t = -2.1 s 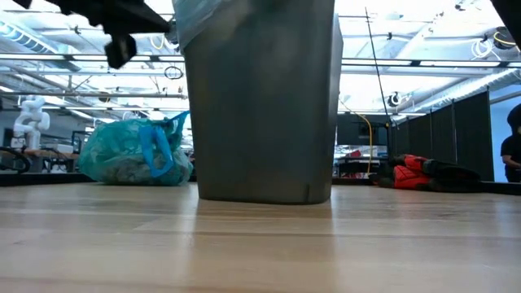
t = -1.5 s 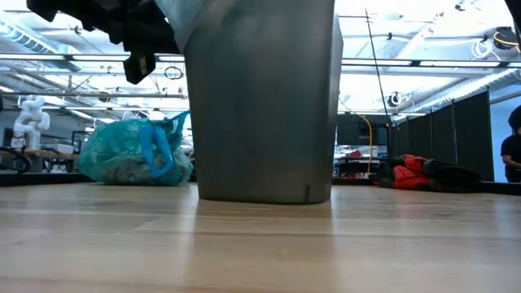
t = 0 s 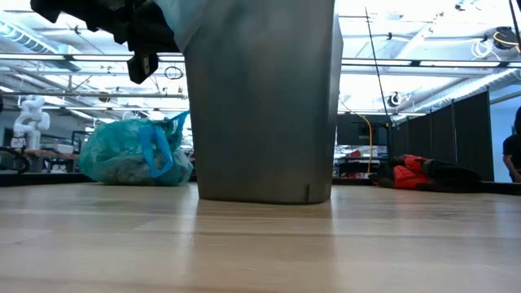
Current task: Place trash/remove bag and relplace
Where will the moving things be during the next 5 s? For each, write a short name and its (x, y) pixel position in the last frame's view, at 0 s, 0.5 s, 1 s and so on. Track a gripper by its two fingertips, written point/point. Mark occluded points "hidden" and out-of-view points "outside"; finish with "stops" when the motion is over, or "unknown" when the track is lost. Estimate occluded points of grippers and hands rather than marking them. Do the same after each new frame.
light blue bin liner: (240, 4) (236, 4) (236, 4) (252, 7) (256, 8) (273, 16) (278, 24) (282, 19) stops
robot's left gripper: (200, 39)/(200, 39) (199, 40)/(199, 40) (199, 40)/(199, 40) (199, 41)/(199, 41) (203, 47)/(203, 47) (205, 57)/(205, 57) (209, 88)/(209, 88) (209, 92)/(209, 92) (208, 90)/(208, 90) (209, 90)/(209, 90) (214, 80)/(214, 80)
robot's right gripper: outside outside outside outside outside (365, 50)/(365, 50) (365, 88)/(365, 88) (382, 38)/(383, 39) (380, 24)/(396, 45) (322, 16)/(331, 36) (299, 52)/(305, 62)

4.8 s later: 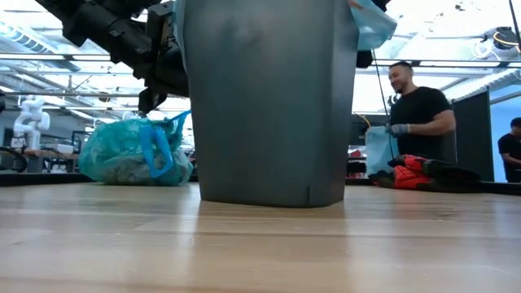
robot's left gripper: (209, 89)/(209, 89) (218, 75)/(218, 75) (206, 98)/(206, 98) (205, 111)/(205, 111) (205, 110)/(205, 110) (204, 109)/(204, 109) (204, 108)/(204, 108) stops
robot's right gripper: (303, 37)/(311, 57) (299, 60)/(299, 61) (304, 81)/(304, 81) (319, 81)/(322, 85) (322, 27)/(328, 44) outside outside outside outside outside outside

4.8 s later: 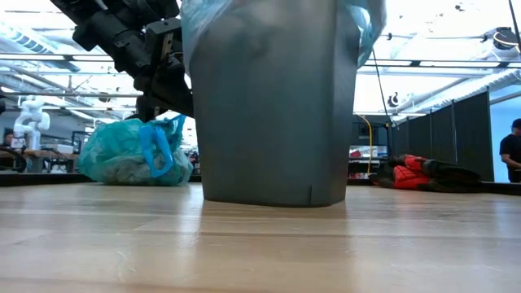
light blue bin liner: (281, 18) (280, 18) (282, 17) (285, 16) (287, 19) (291, 25) (295, 32) (296, 34) (288, 34) (284, 37) (289, 49)
robot's left gripper: (204, 107)/(204, 107) (215, 110)/(215, 110) (213, 113)/(213, 113) (198, 122)/(198, 122) (229, 61)/(229, 61) (240, 80)/(240, 80) (248, 112)/(248, 112) (242, 116)/(242, 116) (231, 75)/(231, 75) (209, 78)/(209, 78) (217, 125)/(217, 125)
robot's right gripper: outside outside outside outside outside (370, 56)/(370, 56) (376, 85)/(376, 85) (386, 67)/(386, 67) outside (351, 26)/(351, 26) (357, 79)/(357, 79)

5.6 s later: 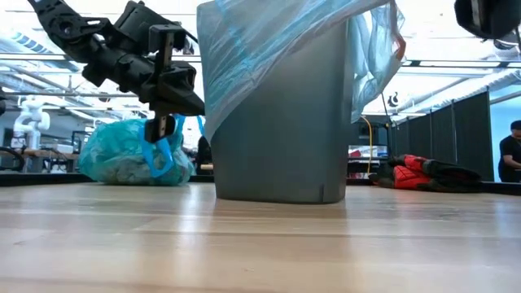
light blue bin liner: (290, 47) (273, 53) (265, 67) (266, 63) (266, 63) (272, 62) (273, 65) stops
robot's left gripper: (211, 105)/(211, 105) (212, 102)/(212, 102) (212, 104)/(212, 104) (215, 106)/(215, 106) (230, 106)/(230, 106) (234, 126)/(234, 126) (229, 101)/(229, 101) (227, 82)/(227, 82) (224, 75)/(224, 75) (220, 57)/(220, 57) (218, 59)/(218, 59)
robot's right gripper: (385, 13)/(385, 13) (339, 51)/(339, 51) (341, 137)/(341, 137) (362, 63)/(362, 63) (333, 96)/(333, 96) (362, 115)/(362, 115) (377, 84)/(377, 84) (376, 54)/(376, 54) outside (281, 45)/(281, 45) (276, 89)/(276, 89)

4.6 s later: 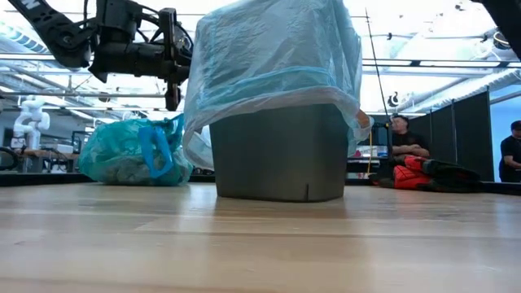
dark grey trash bin: (278, 100) (275, 100) (271, 100) (269, 100) (269, 100) (269, 100) (262, 100) (252, 100) stops
light blue bin liner: (274, 67) (270, 67) (267, 67) (265, 67) (267, 68) (267, 68) (260, 69) (250, 69) stops
robot's right gripper: (279, 54)/(279, 54) (274, 93)/(274, 93) (265, 99)/(265, 99) (269, 107)/(269, 107) (260, 52)/(260, 52) (249, 47)/(249, 47) (246, 115)/(246, 115) (245, 86)/(245, 86) (242, 97)/(242, 97) (218, 64)/(218, 64) (217, 22)/(217, 22)

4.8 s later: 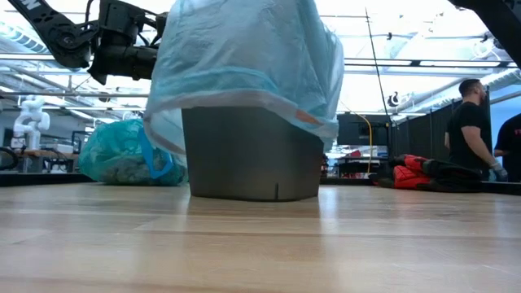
dark grey trash bin: (253, 100) (253, 100) (253, 100) (253, 100) (253, 100) (253, 100) (248, 100) (244, 100) stops
robot's left gripper: (217, 64)/(217, 64) (217, 67)/(217, 67) (217, 68)/(217, 67) (217, 71)/(217, 71) (217, 70)/(217, 70) (220, 67)/(220, 67) (222, 69)/(222, 69) (221, 75)/(221, 75) (221, 76)/(221, 76) (221, 101)/(221, 101) (223, 97)/(223, 97)
robot's right gripper: (202, 32)/(202, 32) (249, 27)/(249, 27) (311, 32)/(311, 32) (294, 35)/(294, 35) (311, 58)/(311, 58) (320, 72)/(320, 72) (309, 85)/(309, 85) (319, 101)/(319, 101) (332, 85)/(332, 85) (320, 126)/(320, 126) (356, 62)/(356, 62)

